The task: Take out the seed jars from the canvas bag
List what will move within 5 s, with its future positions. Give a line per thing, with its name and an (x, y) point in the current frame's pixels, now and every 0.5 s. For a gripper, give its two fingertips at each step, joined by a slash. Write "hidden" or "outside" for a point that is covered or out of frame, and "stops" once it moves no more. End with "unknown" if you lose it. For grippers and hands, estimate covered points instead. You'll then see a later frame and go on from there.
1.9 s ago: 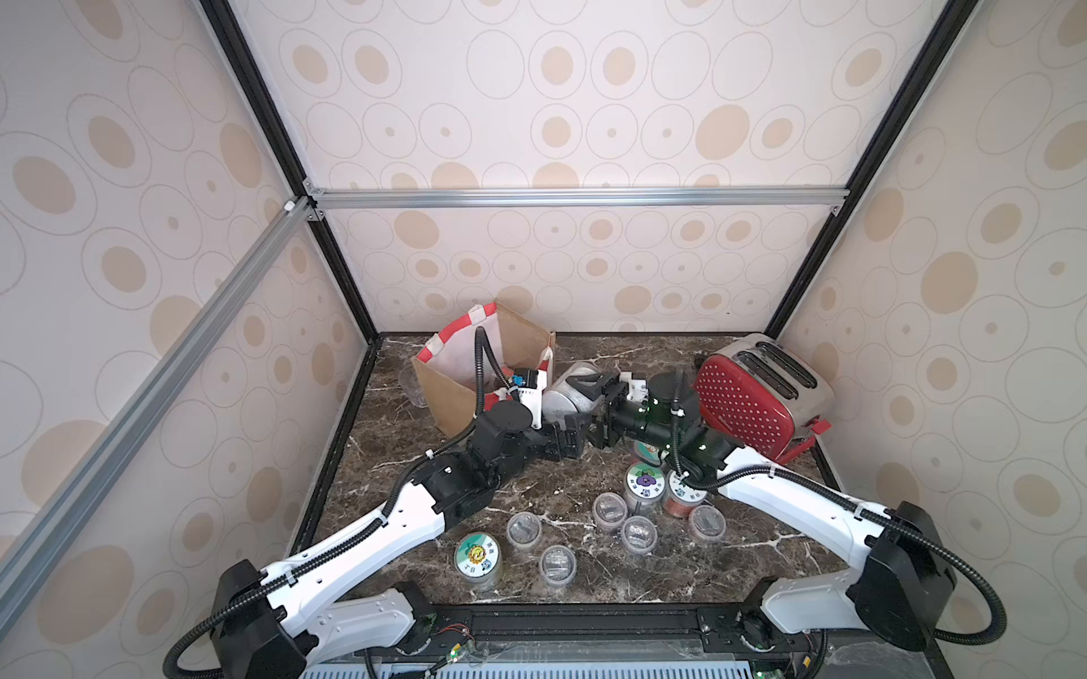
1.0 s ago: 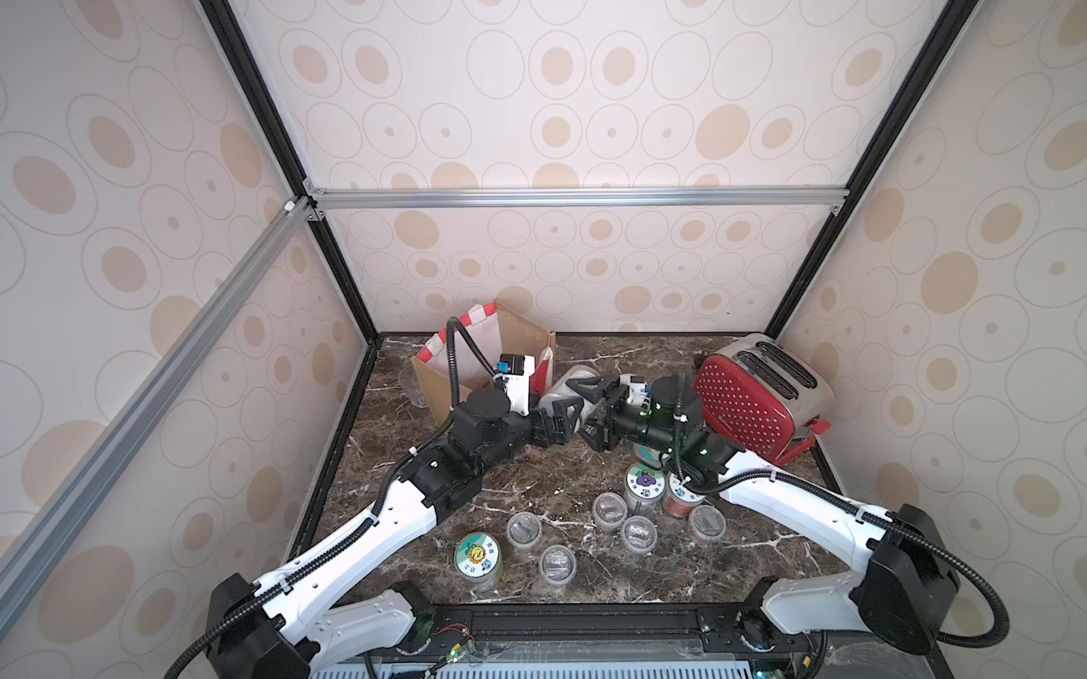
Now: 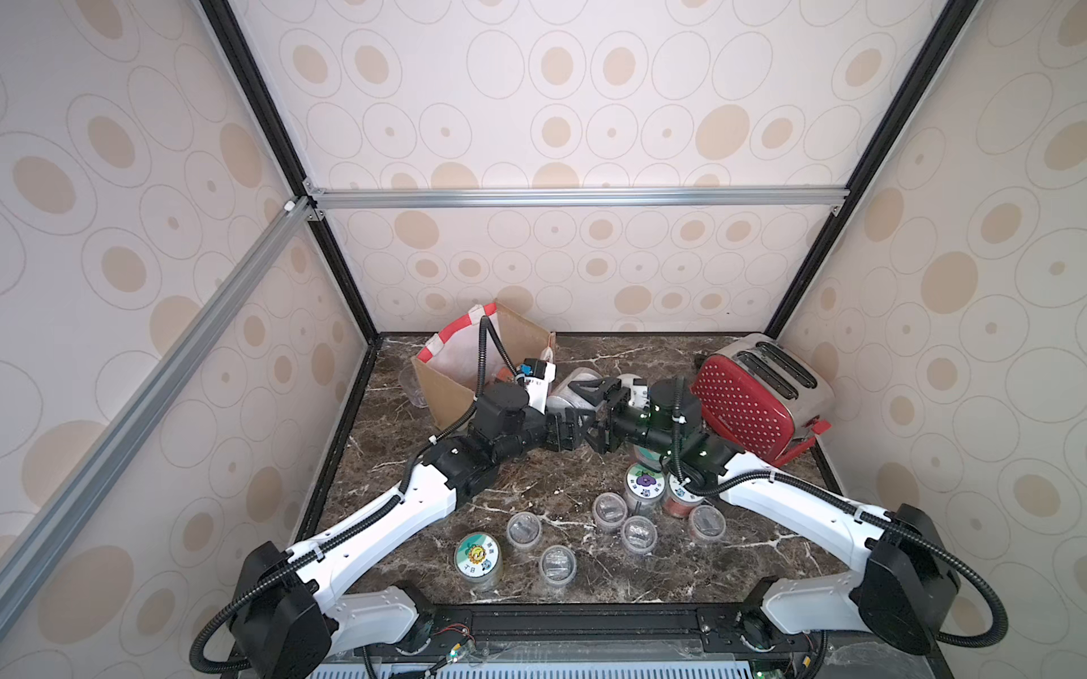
canvas bag with red trim: (484, 380) (484, 380) (484, 380) (484, 380) (484, 380) (487, 382) (500, 385) (537, 390) (527, 419) (528, 428) (532, 437)
large white-lidded seed jar: (574, 396) (581, 401) (591, 414) (594, 418) (594, 418) (594, 418) (594, 418) hidden (605, 423) stops
large white-lidded seed jar: hidden hidden hidden hidden hidden hidden hidden (515, 411) (493, 429) (496, 436) (499, 446)
clear jar with dark purple contents: hidden hidden hidden hidden (496, 385) (496, 385) (504, 388) (545, 404) hidden hidden hidden
clear jar with yellow label: hidden hidden (506, 375) (506, 375) (506, 375) (506, 375) (517, 377) (562, 387) hidden (555, 416) hidden
clear jar with red label: hidden hidden hidden hidden hidden hidden hidden (547, 365) hidden (549, 396) (549, 399)
robot's left gripper: (558, 407)/(591, 413) (557, 410)/(594, 414) (578, 416)/(611, 429) (589, 403)/(629, 418) (480, 311)/(528, 315) (431, 328)/(473, 331) (466, 339)/(468, 339) (512, 335)/(514, 336) (511, 355)/(514, 358) (510, 357)/(529, 368) (524, 382)/(527, 384)
robot's right gripper: (570, 387)/(573, 421) (638, 404)/(659, 436) (657, 420)/(690, 446) (658, 419)/(692, 443) (626, 418)/(661, 437) (602, 421)/(635, 436) (596, 419)/(624, 429) (561, 417)/(589, 418) (524, 459)/(537, 455) (527, 489)/(540, 484) (510, 461)/(548, 459)

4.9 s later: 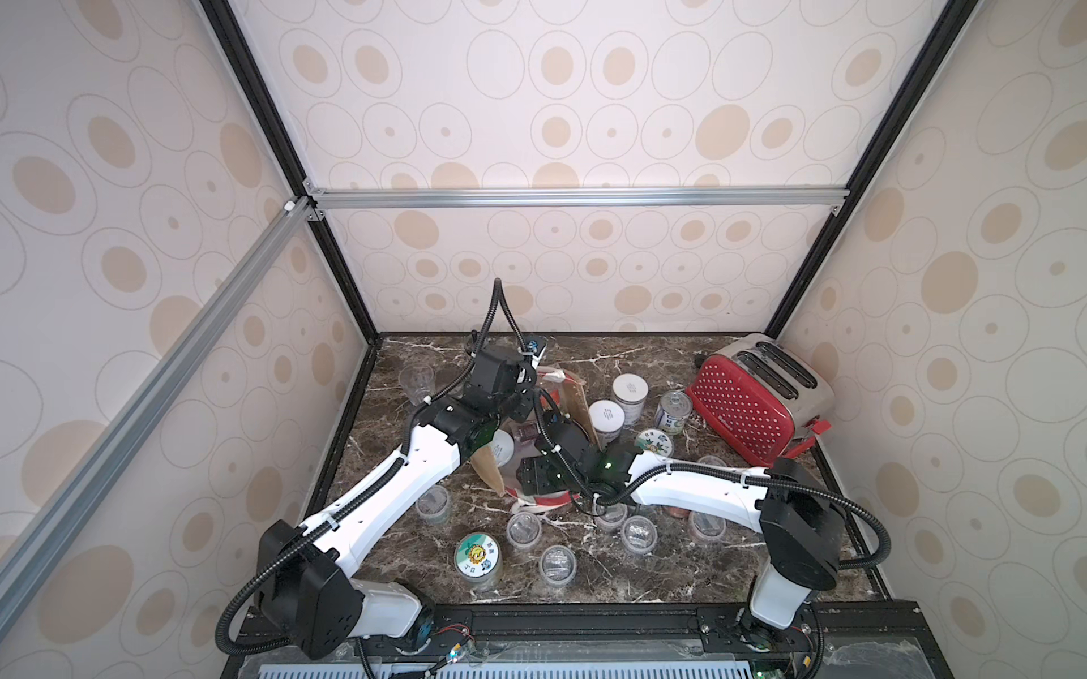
large white-lidded seed jar: (499, 446) hidden hidden hidden hidden hidden hidden hidden hidden hidden (540, 433)
robot's right gripper: (518, 473)/(551, 468) (488, 446)/(527, 456) (473, 445)/(509, 460) (480, 453)/(518, 466) (476, 451)/(516, 462) (474, 448)/(513, 458) (489, 446)/(528, 454) (477, 449)/(516, 454) (480, 454)/(513, 456) (497, 454)/(531, 455) (512, 440)/(546, 442)

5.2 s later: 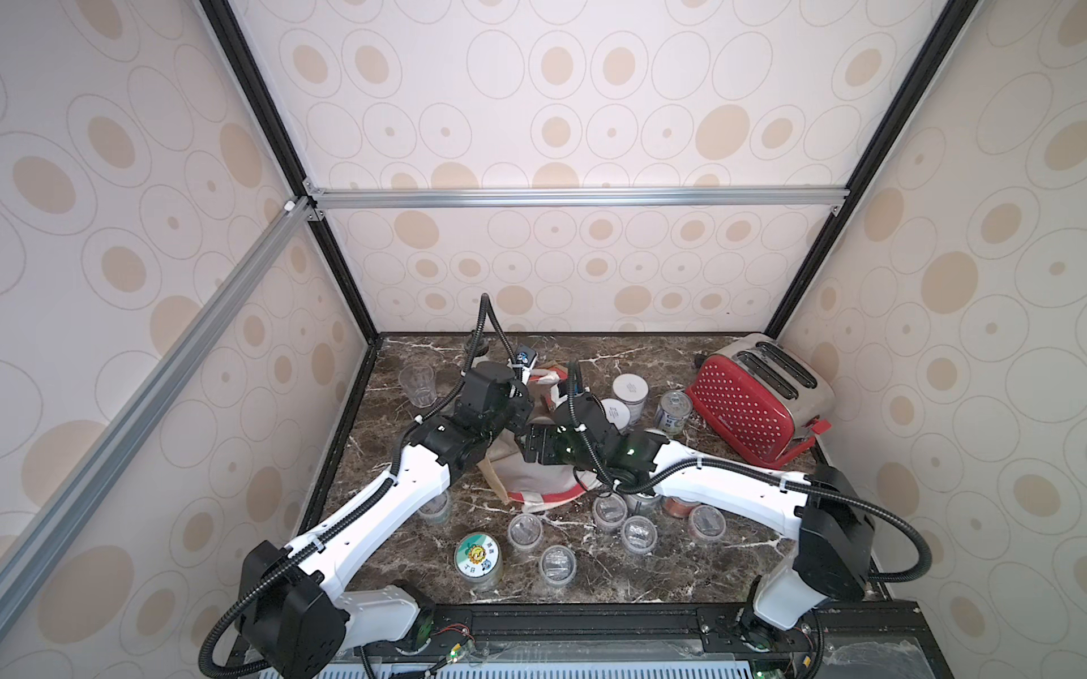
large white-lidded seed jar: (540, 433) (567, 441) (635, 491) (696, 542) (694, 551) (676, 545) stops
clear jar with yellow label: hidden hidden (558, 417) (559, 419) (557, 428) (552, 441) (557, 441) (557, 436) (554, 426) hidden hidden
robot's right gripper: (519, 436)/(553, 437) (572, 450)/(606, 444) (660, 509)/(700, 501) (699, 549)/(745, 542) (678, 558)/(723, 552) (659, 550)/(707, 544) (629, 523)/(672, 496) (534, 532)/(547, 480) (523, 494)/(528, 455) (519, 474)/(527, 433) (527, 481)/(530, 443)

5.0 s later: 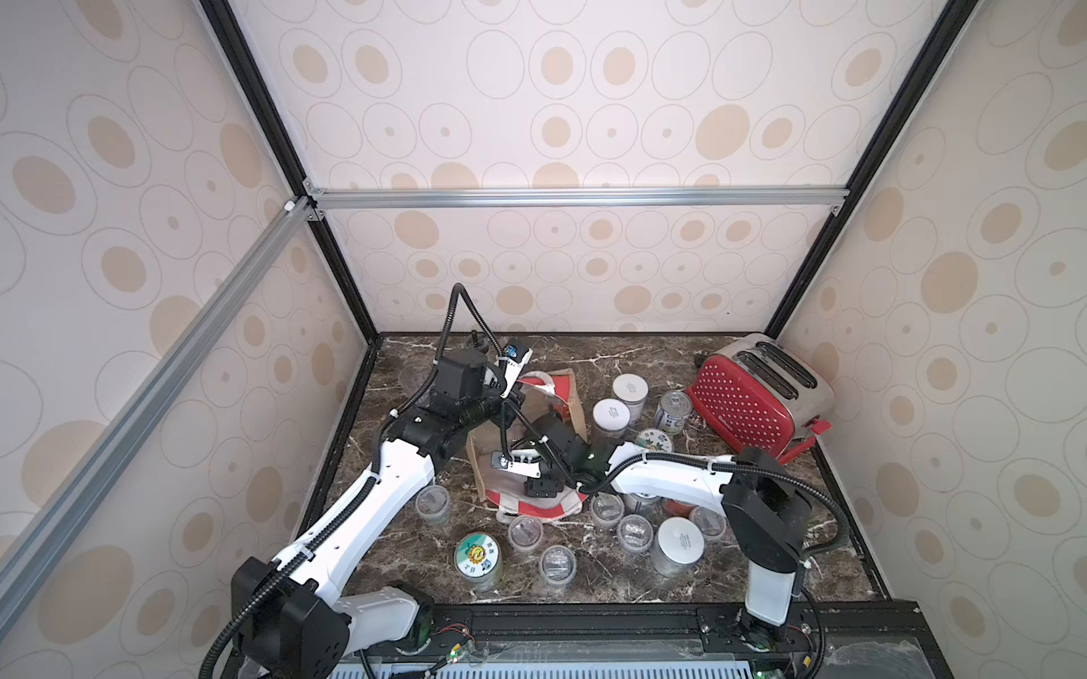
canvas bag with red trim: (528, 445) (528, 444) (528, 441) (528, 437) (531, 439) (528, 437) (515, 428) (491, 416) (474, 406) (459, 398) (457, 395)
clear jar with dark purple contents: hidden hidden hidden hidden hidden (536, 442) (560, 436) (594, 421) (569, 433) (546, 439) (538, 445)
clear jar with yellow label: hidden hidden hidden hidden hidden hidden (535, 421) (506, 411) (485, 401) (470, 393) (472, 386)
clear jar with red label: (557, 407) (556, 406) hidden hidden hidden hidden (532, 399) (504, 382) (482, 371) (466, 365) (465, 358)
robot's left gripper: (520, 384)/(522, 386) (520, 383)/(522, 385) (515, 379)/(517, 380) (512, 377)/(515, 378) (517, 379)/(520, 380) (509, 376)/(512, 378) (487, 371)/(489, 372) (463, 350)/(466, 351) (434, 338)/(437, 338) (409, 332)/(412, 332) (405, 328)/(408, 328)
robot's right gripper: (527, 481)/(530, 443) (516, 463)/(518, 422) (513, 453)/(515, 419) (517, 453)/(519, 426) (528, 462)/(536, 435) (520, 448)/(536, 423) (549, 445)/(568, 421) (583, 427)/(606, 410) (562, 443)/(585, 430) (528, 442)/(548, 431) (514, 446)/(532, 436)

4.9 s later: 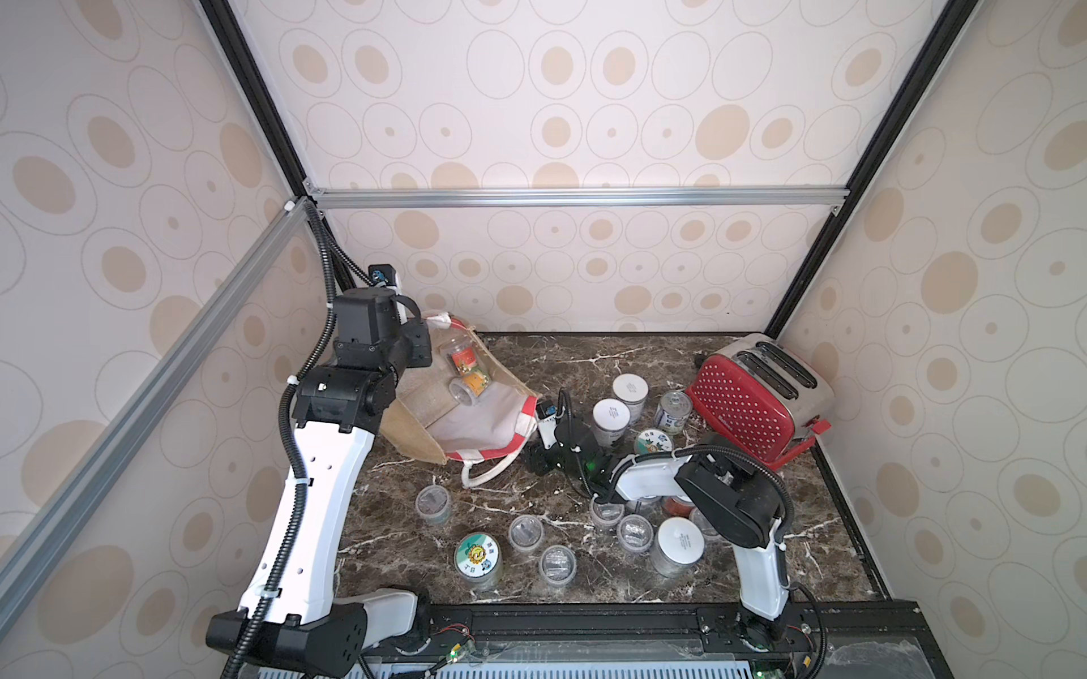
canvas bag with red trim: (455, 394) (460, 397) (474, 406) (488, 409) (504, 415) (525, 433) (547, 452) (558, 460) (562, 463) (562, 458) (560, 450)
clear jar with yellow label: (469, 385) (479, 389) (499, 397) hidden hidden hidden hidden hidden hidden hidden hidden
clear jar with red label: (462, 358) (474, 358) (494, 370) hidden hidden hidden hidden hidden hidden hidden hidden
robot's left gripper: (403, 328)/(407, 327) (413, 328)/(416, 328) (435, 332)/(438, 332) (456, 334)/(459, 334) (492, 347)/(495, 347) (524, 374)/(527, 374) (538, 383)/(540, 384) (540, 391)/(543, 392) (550, 391)/(553, 392) (554, 383)/(557, 385) (546, 376)/(549, 378)
robot's right gripper: (514, 446)/(533, 436) (527, 462)/(549, 449) (552, 449)/(582, 428) (537, 460)/(563, 426) (506, 475)/(534, 446) (540, 453)/(571, 428) (552, 457)/(588, 431) (559, 463)/(597, 442) (561, 472)/(601, 454) (565, 460)/(607, 444) (561, 450)/(604, 437)

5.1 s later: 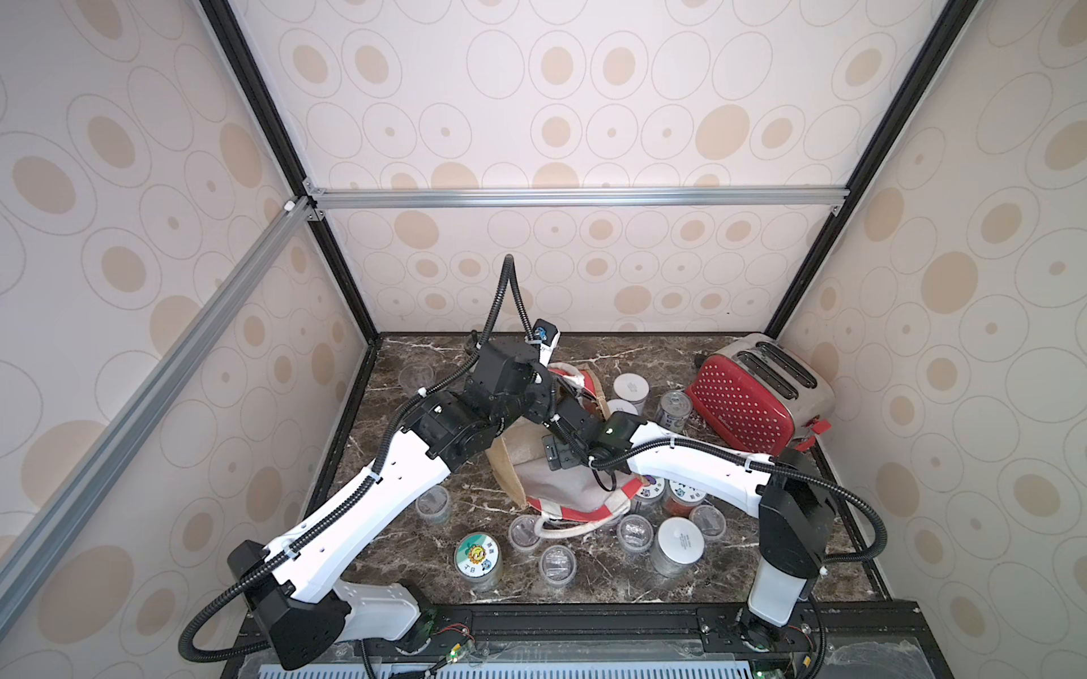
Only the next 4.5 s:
canvas bag with red trim: (559, 448) (565, 441) (570, 440) (576, 437) (578, 440) (574, 435) (573, 435) (563, 425) (536, 405) (503, 382)
clear jar with yellow label: hidden hidden hidden hidden hidden hidden hidden (555, 434) (561, 436) (588, 428)
robot's left gripper: (546, 375)/(549, 377) (573, 380)/(576, 382) (567, 371)/(570, 372) (570, 368)/(573, 369) (575, 370)/(578, 372) (575, 370)/(578, 372) (571, 367)/(574, 369) (539, 349)/(542, 351) (519, 342)/(522, 343) (454, 313)/(457, 314)
robot's right gripper: (556, 449)/(598, 437) (565, 455)/(595, 447) (569, 452)/(603, 441) (573, 447)/(614, 433) (574, 439)/(611, 423) (573, 441)/(608, 427) (570, 439)/(598, 428) (542, 446)/(566, 434) (551, 432)/(574, 425) (579, 437)/(600, 435)

